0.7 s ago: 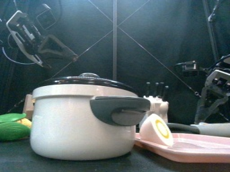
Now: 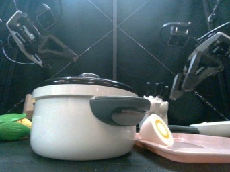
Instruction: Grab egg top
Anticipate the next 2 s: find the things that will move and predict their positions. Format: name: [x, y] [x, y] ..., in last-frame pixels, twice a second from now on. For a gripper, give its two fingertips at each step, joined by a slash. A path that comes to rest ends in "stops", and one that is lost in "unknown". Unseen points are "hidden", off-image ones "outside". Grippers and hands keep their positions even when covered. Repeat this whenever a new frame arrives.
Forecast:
right gripper: [172, 99]/[185, 91] [157, 120]/[188, 120] [146, 126]/[179, 131] [145, 132]/[171, 140] [147, 132]/[165, 141]

